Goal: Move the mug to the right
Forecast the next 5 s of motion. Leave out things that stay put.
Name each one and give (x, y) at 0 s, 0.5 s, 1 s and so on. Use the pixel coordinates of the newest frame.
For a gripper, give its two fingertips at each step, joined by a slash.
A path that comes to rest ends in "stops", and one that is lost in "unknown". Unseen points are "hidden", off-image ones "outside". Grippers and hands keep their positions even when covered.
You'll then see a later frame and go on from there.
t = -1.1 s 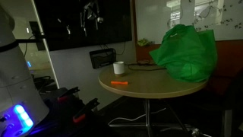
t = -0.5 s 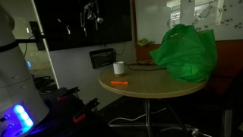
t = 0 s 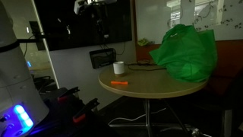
white mug with tan base: (119, 69) (119, 69) (119, 69) (119, 69) (120, 68) (124, 67) (136, 65) (137, 72) stops
gripper: (108, 43)/(102, 42) (115, 56)/(112, 53) (122, 62)/(119, 59) (122, 68)/(121, 65) (122, 69)/(122, 68) (125, 67)/(125, 66) (138, 66)/(138, 66) (139, 72)/(139, 71) (141, 69)/(139, 67) (138, 55)/(134, 54) (130, 45)/(124, 46)

